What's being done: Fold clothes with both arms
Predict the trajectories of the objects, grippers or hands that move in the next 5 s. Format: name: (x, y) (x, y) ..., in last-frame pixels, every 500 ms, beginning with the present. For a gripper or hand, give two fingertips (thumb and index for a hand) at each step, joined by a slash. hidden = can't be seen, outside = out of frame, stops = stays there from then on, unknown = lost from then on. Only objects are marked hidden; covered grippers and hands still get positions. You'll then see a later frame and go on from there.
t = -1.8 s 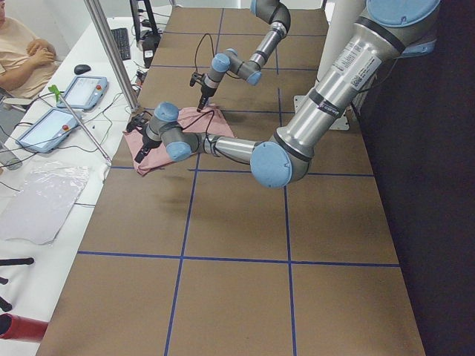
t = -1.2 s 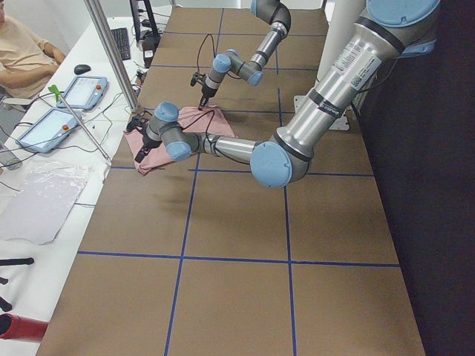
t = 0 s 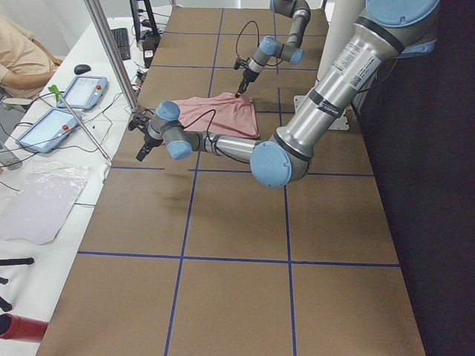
robot's left gripper: (140, 160)/(151, 147) (142, 157)/(152, 144) (149, 148)/(159, 134) (195, 134)/(200, 118) (236, 134)/(238, 118) (252, 137)/(252, 124) (257, 138)/(257, 127) (259, 138)/(259, 129) (261, 137)/(261, 130) (261, 132)/(261, 132) (261, 131)/(261, 131)
robot's right gripper: (236, 98)/(236, 98) (249, 100)/(249, 99) (254, 95)/(253, 89) (255, 86)/(253, 79) (252, 84)/(251, 77) (252, 84)/(250, 77) (252, 84)/(250, 77) (251, 84)/(250, 77) (251, 84)/(250, 77) (251, 86)/(250, 80) (250, 98)/(252, 90)

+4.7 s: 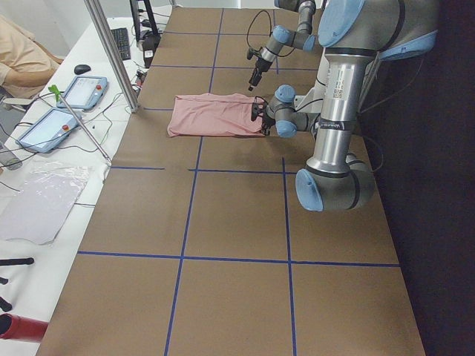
pink shirt: (218, 116) (218, 116) (218, 116) (218, 116) (218, 116) (218, 116) (218, 116) (218, 115) (222, 114) (231, 113) (240, 111)
human hand on the left: outside outside (57, 57)/(64, 59) (56, 56)/(62, 58) (53, 53)/(59, 56) (50, 50)/(56, 53) stops
robot's left gripper: (261, 132)/(261, 131) (262, 131)/(262, 130) (262, 131)/(262, 131) (261, 131)/(261, 131) (261, 132)/(261, 131) (261, 131)/(261, 131) (261, 130)/(261, 130) (262, 129)/(262, 129) (266, 113)/(266, 113) (281, 82)/(281, 82) (273, 90)/(273, 90)
robot's right gripper: (250, 91)/(250, 84) (251, 99)/(254, 91) (253, 104)/(257, 97) (256, 107)/(259, 100) (256, 107)/(259, 101) (256, 106)/(259, 103) (257, 105)/(258, 103) (257, 104)/(257, 104) (259, 93)/(260, 92) (275, 69)/(275, 68) (269, 73)/(269, 73)

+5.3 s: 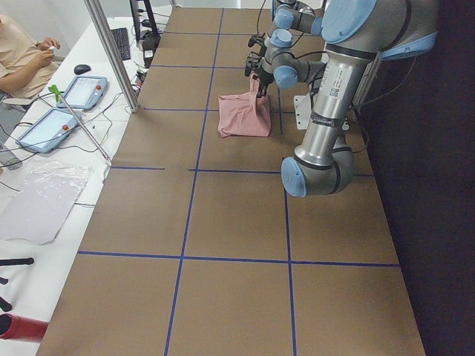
human hand on the left: (50, 50)/(54, 53) (50, 49)/(54, 53) (50, 48)/(54, 52) outside outside outside outside (54, 58)/(60, 62) outside outside outside
human hand on the right: (52, 47)/(59, 47) (52, 47)/(58, 49) (52, 47)/(58, 50) outside outside outside outside (58, 59)/(63, 62) outside outside outside
robot's left gripper: (257, 98)/(258, 97) (232, 107)/(232, 107) (196, 121)/(200, 112) (190, 122)/(197, 109) (179, 121)/(191, 110) (151, 160)/(172, 150) (169, 222)/(187, 205) (192, 234)/(201, 210) (195, 234)/(204, 210) (203, 256)/(211, 231) (206, 259)/(213, 233)
robot's right gripper: (254, 80)/(254, 79) (233, 88)/(233, 88) (202, 90)/(205, 84) (198, 85)/(202, 76) (201, 57)/(202, 48) (212, 15)/(209, 6) (236, 13)/(234, 5) (243, 13)/(242, 7) stops

